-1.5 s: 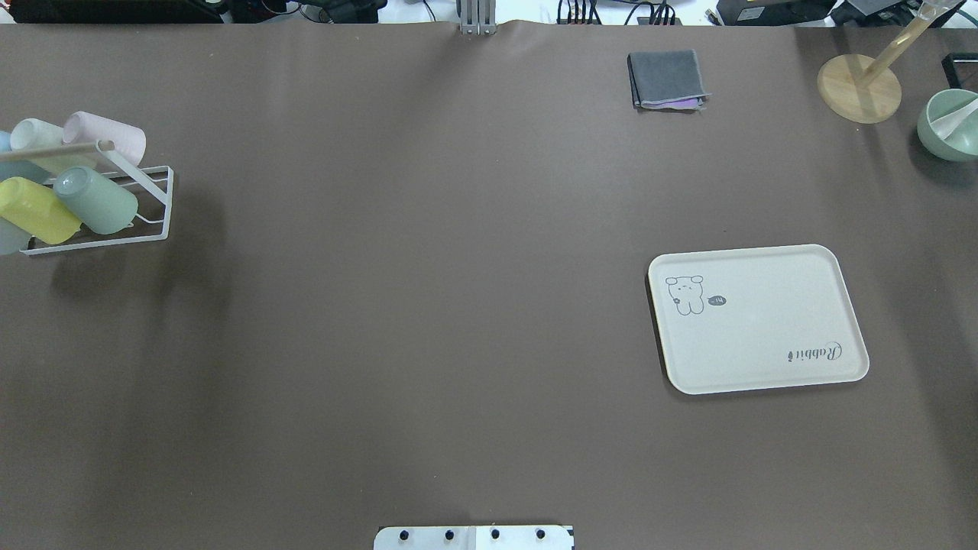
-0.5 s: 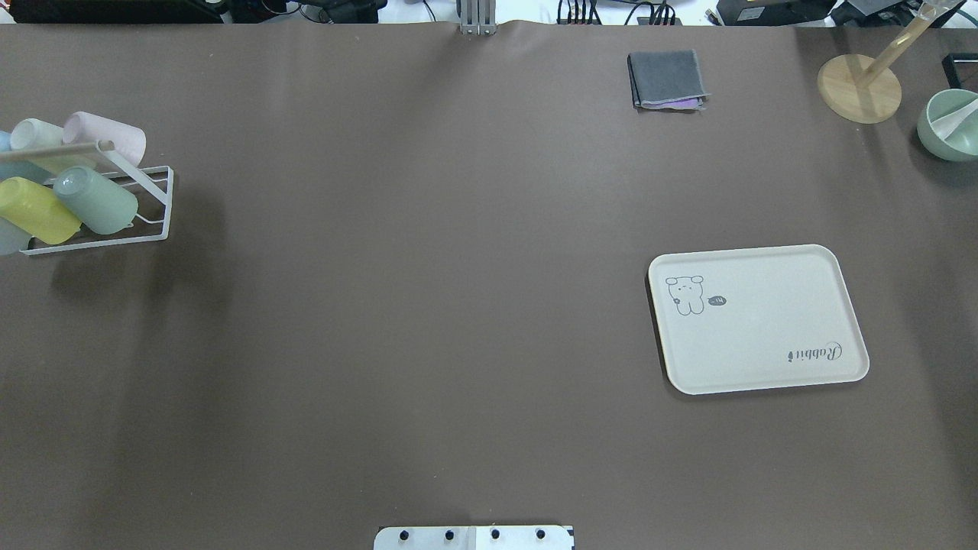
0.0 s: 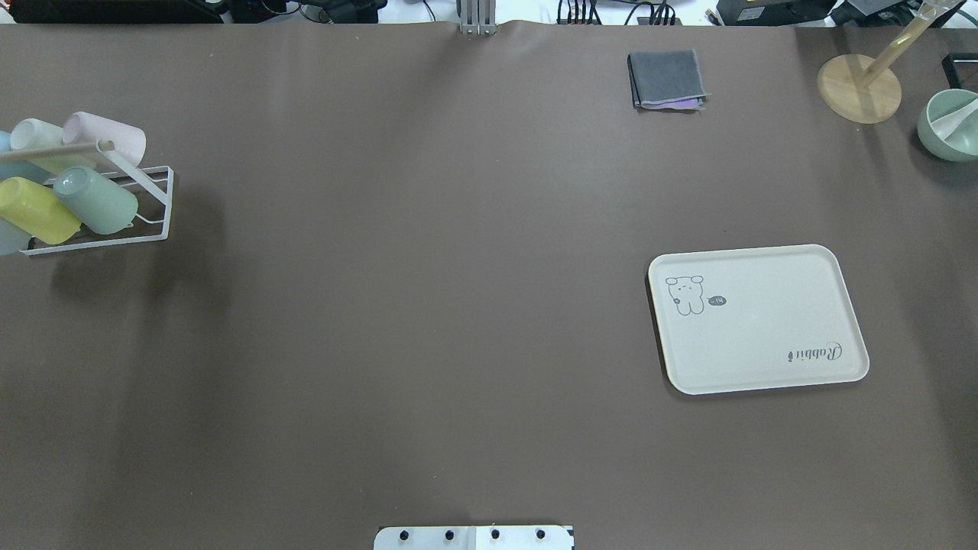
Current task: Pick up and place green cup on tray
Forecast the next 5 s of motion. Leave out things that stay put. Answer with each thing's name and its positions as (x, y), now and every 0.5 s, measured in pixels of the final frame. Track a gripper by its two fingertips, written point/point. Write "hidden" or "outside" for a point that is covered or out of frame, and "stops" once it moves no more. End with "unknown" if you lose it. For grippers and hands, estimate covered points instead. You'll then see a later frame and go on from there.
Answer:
white rabbit tray: (758, 318) (758, 318) (758, 318) (758, 318) (758, 318) (758, 318) (758, 318) (757, 321) (754, 328) (752, 331) (701, 311)
robot's left gripper: outside outside outside outside outside outside outside (38, 193)/(62, 262) (82, 212)/(92, 282) (104, 226)/(105, 291) (97, 225)/(87, 288)
robot's right gripper: outside outside outside (912, 237)/(969, 243) (848, 252)/(897, 255) (827, 289)/(872, 287) (828, 308)/(866, 305) (831, 311)/(850, 309) (841, 312)/(843, 312) (841, 314)/(843, 313) (802, 301)/(803, 301)

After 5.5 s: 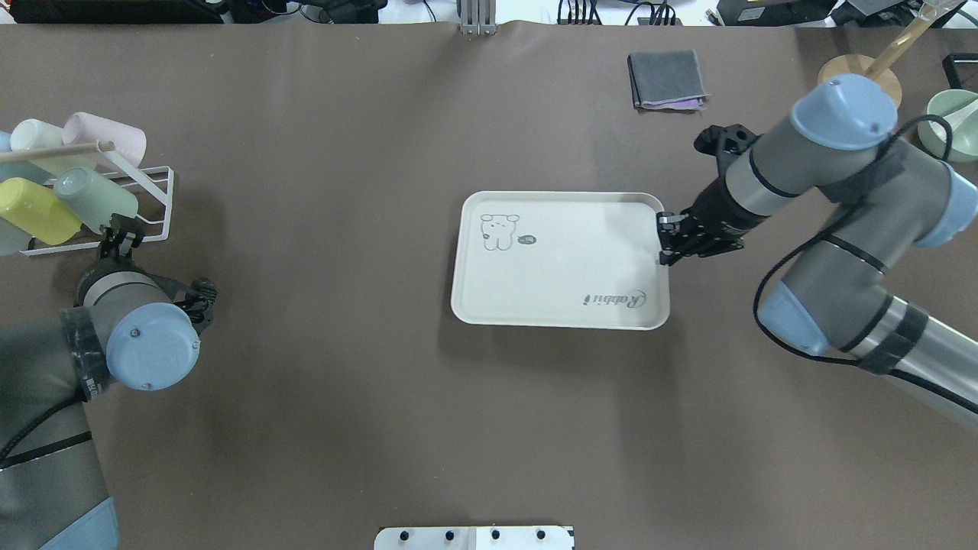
white rabbit tray: (561, 260) (484, 257) (448, 279) (466, 278) (477, 275) stops
robot's left gripper: (107, 230)/(81, 288) (121, 216)/(81, 266) (112, 212)/(69, 259) (110, 210)/(65, 255) (112, 207)/(65, 250) (122, 209)/(73, 248) (125, 203)/(73, 240) (124, 199)/(70, 234) (119, 201)/(65, 236) stops
robot's right gripper: (668, 261)/(670, 262) (584, 251)/(587, 252) (546, 268)/(548, 268) (559, 262)/(561, 262) (573, 258)/(577, 258) (590, 248)/(616, 247) (667, 204)/(720, 199) (841, 165)/(902, 152) outside outside outside

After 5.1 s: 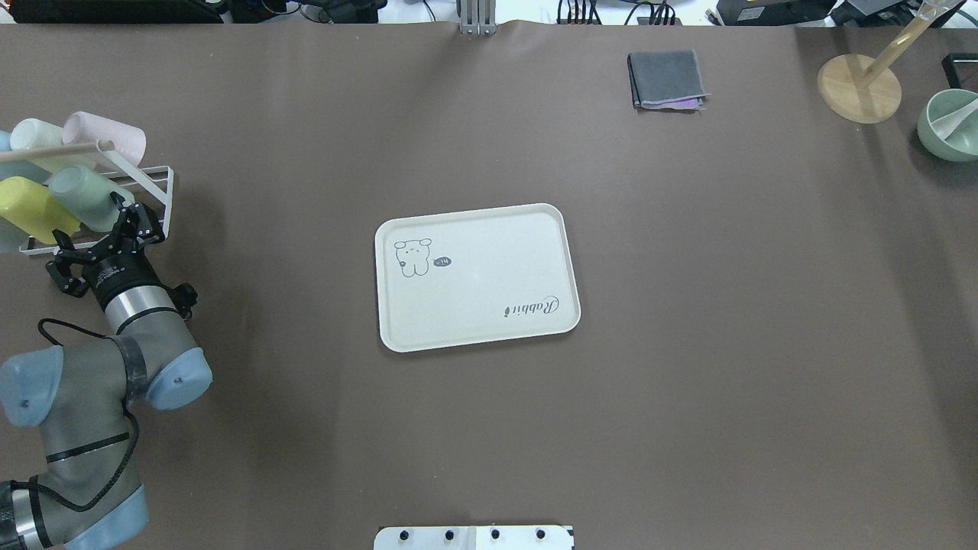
green cup: (90, 199) (89, 199) (88, 199) (86, 199) (82, 199) (78, 199) (75, 199) (77, 198) (81, 190) (79, 184) (68, 187)
robot's left gripper: (114, 195)/(60, 229) (117, 195)/(65, 229) (118, 190)/(68, 224) (113, 184)/(62, 218) (109, 182)/(59, 216) (105, 180)/(56, 213) (96, 179)/(58, 205) (99, 178)/(62, 204) (108, 172)/(68, 196) (105, 167)/(63, 191) (94, 172)/(48, 194)

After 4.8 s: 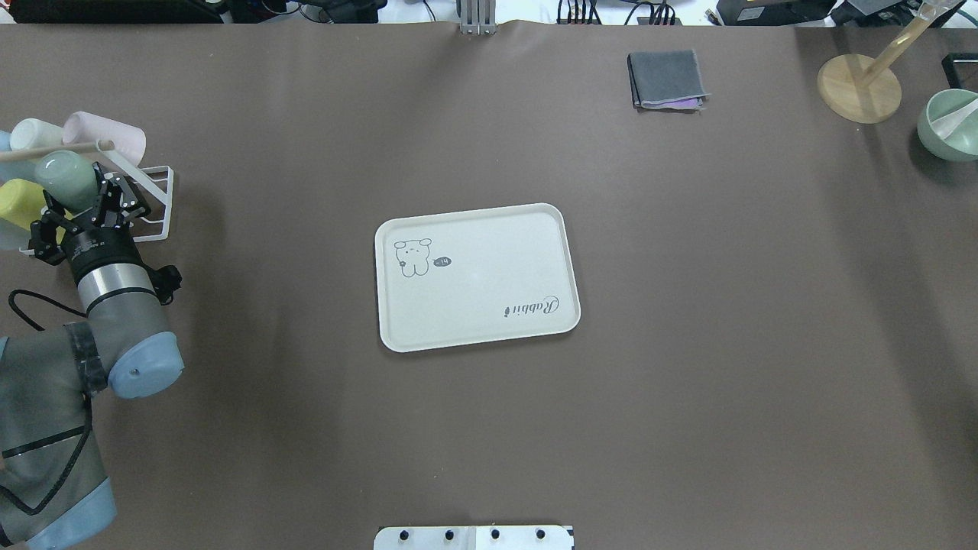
green cup: (70, 182) (65, 196) (57, 205) (49, 205) (42, 193) (35, 181) (54, 184) (98, 201) (143, 218) (201, 249) (250, 253)
robot's left gripper: (97, 167)/(52, 189) (92, 182)/(45, 203) (87, 197)/(37, 216) (82, 190)/(30, 209) (65, 165)/(14, 188) (62, 154)/(14, 178) (93, 167)/(55, 194) (137, 185)/(110, 214) (154, 192)/(145, 229) (196, 224)/(210, 266) (243, 228)/(264, 270)

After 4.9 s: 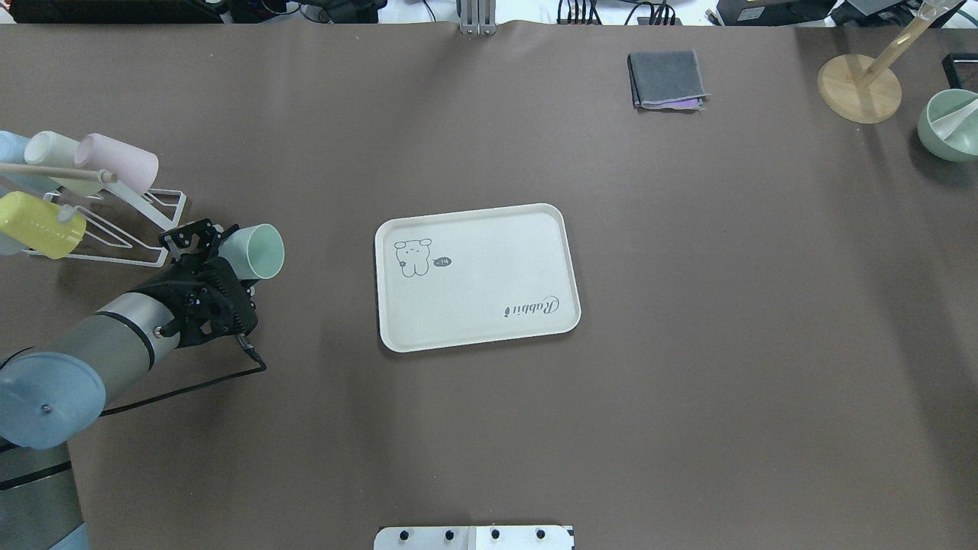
green cup: (246, 254) (282, 245) (347, 238) (415, 230) (464, 229) (499, 229) (500, 231) (495, 235) (492, 238) (482, 246) (468, 256)
robot's left gripper: (237, 228)/(257, 270) (273, 224)/(301, 264) (362, 214)/(393, 250) (418, 215)/(447, 248) (451, 214)/(480, 247) (491, 220)/(519, 251) (494, 221)/(521, 252) (485, 227)/(511, 257) (484, 228)/(510, 258) (484, 230)/(509, 260) (453, 239)/(485, 281)

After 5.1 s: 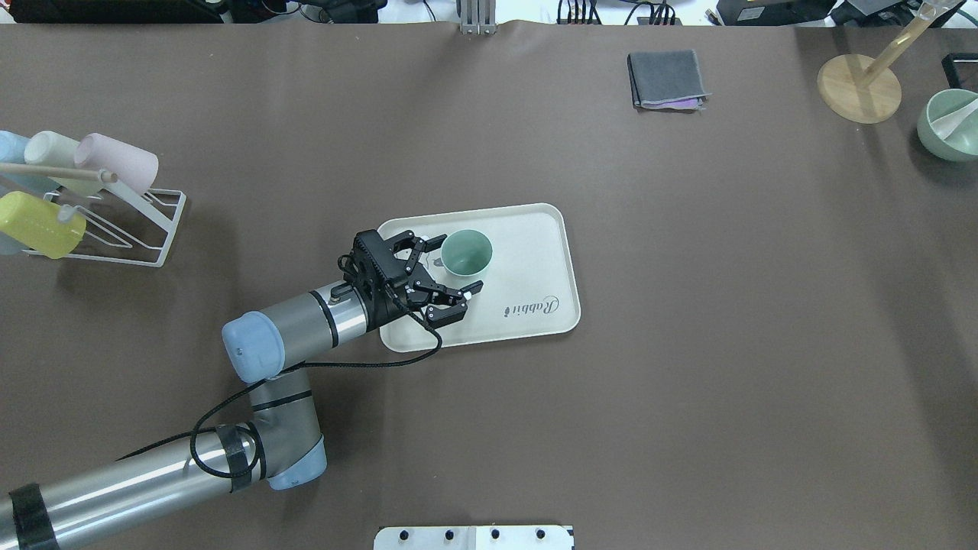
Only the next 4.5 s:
robot's left gripper: (450, 241)/(482, 283) (454, 238)/(486, 283) (446, 182)/(482, 227) (431, 84)/(478, 126) (378, 101)/(426, 139) (206, 93)/(259, 109) (24, 83)/(80, 95) outside outside outside

